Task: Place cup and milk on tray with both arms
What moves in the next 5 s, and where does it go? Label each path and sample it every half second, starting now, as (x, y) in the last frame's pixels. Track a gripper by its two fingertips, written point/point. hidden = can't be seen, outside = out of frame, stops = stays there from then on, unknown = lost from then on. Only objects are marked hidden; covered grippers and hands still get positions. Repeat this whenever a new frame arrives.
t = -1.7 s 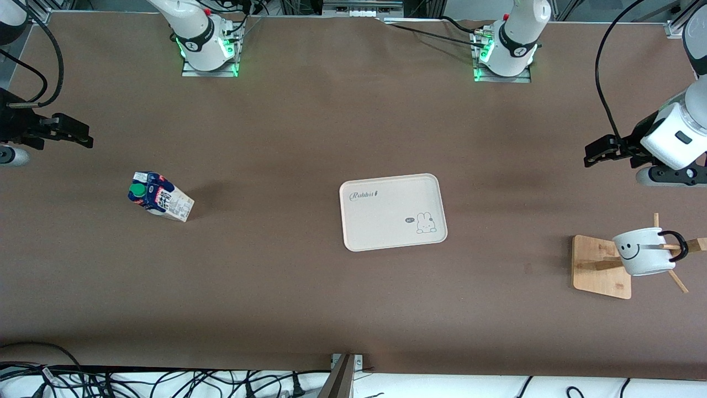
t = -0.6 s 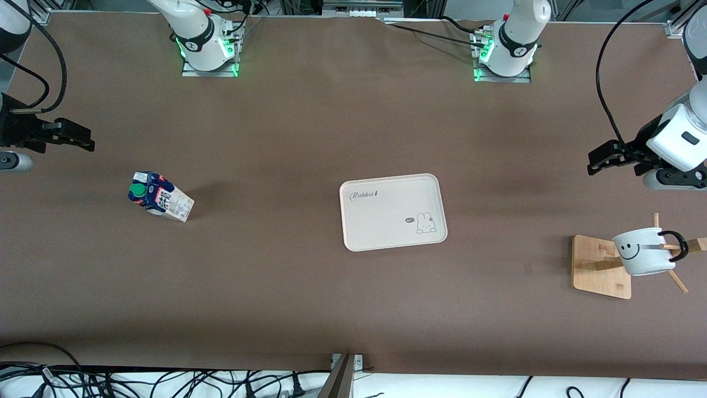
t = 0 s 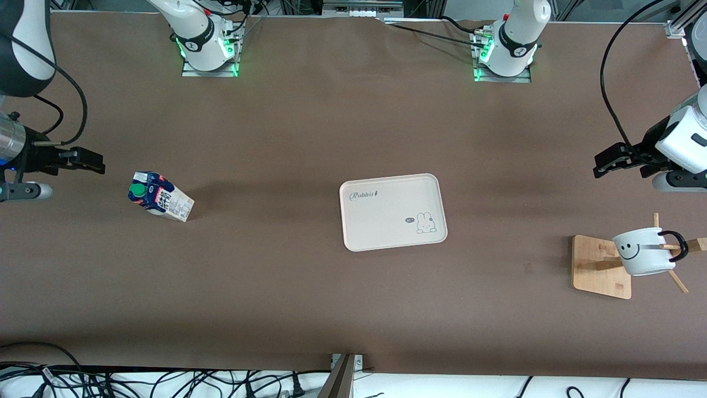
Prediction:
robot's left gripper: (596, 174)/(640, 174) (600, 176)/(643, 175) (606, 179)/(649, 178) (602, 181)/(645, 181) (601, 181)/(644, 181) (602, 182)/(645, 181) (603, 182)/(646, 181) (608, 184)/(650, 182) (605, 190)/(646, 188) (596, 198)/(635, 196) (579, 205)/(616, 204)
robot's right gripper: (58, 171)/(101, 170) (81, 184)/(120, 185) (103, 189)/(138, 196) (113, 189)/(146, 199) (115, 188)/(148, 196) (117, 186)/(149, 194) (121, 186)/(153, 194) (123, 185)/(154, 193) (126, 181)/(156, 190) (134, 183)/(154, 188) (134, 183)/(153, 188)

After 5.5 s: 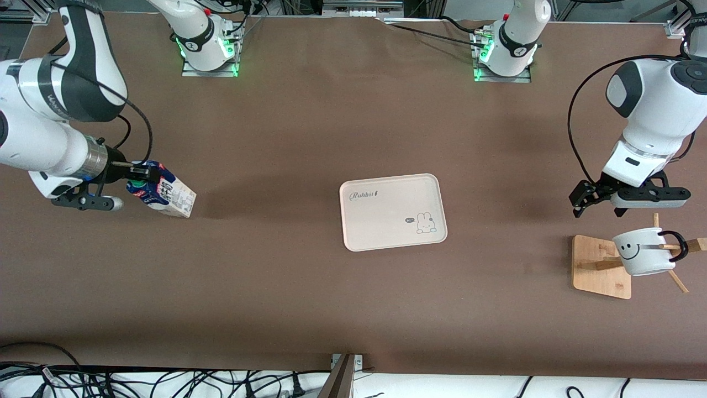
blue and white milk carton: (162, 190) (214, 173) (264, 168) (314, 163) (352, 161) (370, 167) (367, 182) (363, 192) stops
white smiley mug: (647, 251) (647, 251) (647, 251) (647, 251) (647, 251) (650, 252) (651, 253) (643, 254) (614, 253) (570, 241) (525, 229)
robot's left gripper: (577, 215)/(615, 215) (589, 225)/(628, 225) (597, 236)/(639, 236) (607, 235)/(651, 236) (610, 235)/(656, 238) (617, 239)/(648, 240) (626, 241)/(629, 241) (621, 242)/(625, 242) (592, 244)/(596, 245) (552, 227)/(556, 228) (508, 202)/(511, 203)
robot's right gripper: (135, 178)/(156, 180) (188, 168)/(209, 165) (247, 159)/(269, 152) (309, 151)/(330, 147) (345, 148)/(366, 145) (363, 155)/(382, 153) (358, 175)/(378, 175) (356, 183)/(375, 183) (358, 188)/(376, 188) (353, 185)/(387, 187) (332, 169)/(369, 173)

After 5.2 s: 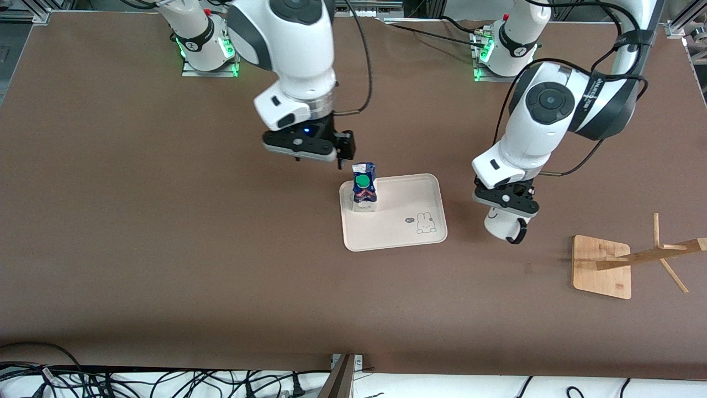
white smiley mug: (505, 223) hidden hidden hidden hidden hidden hidden hidden hidden hidden (430, 208)
robot's left gripper: (494, 202)/(497, 203) (462, 194)/(465, 195) (441, 190)/(443, 192) (421, 183)/(424, 184) (415, 182)/(417, 183) (413, 188)/(415, 189) (414, 191)/(417, 192) (412, 193)/(417, 194) (403, 191)/(427, 197) (415, 204)/(446, 207) (488, 204)/(527, 202)
robot's right gripper: (301, 160)/(339, 167) (246, 176)/(287, 181) (180, 193)/(221, 196) (100, 181)/(141, 187) (69, 177)/(112, 181) (27, 177)/(72, 177) (22, 182)/(69, 180) (18, 171)/(67, 168) (22, 157)/(70, 154) (25, 156)/(72, 153) (35, 158)/(79, 155)

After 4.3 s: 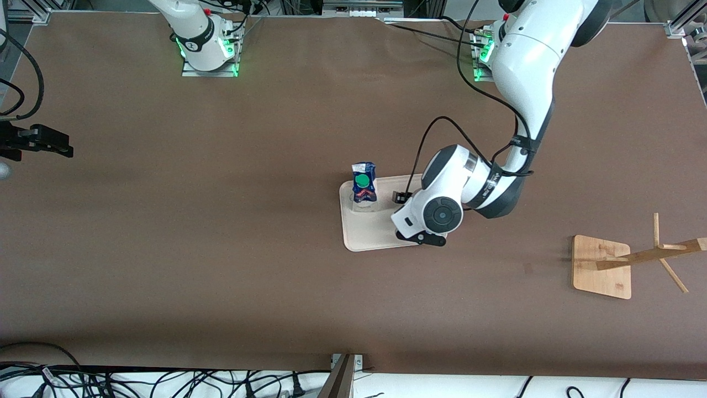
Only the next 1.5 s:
robot's left gripper: (404, 196)/(434, 201) (458, 210)/(495, 211) (547, 167)/(589, 165) (577, 151)/(619, 147)

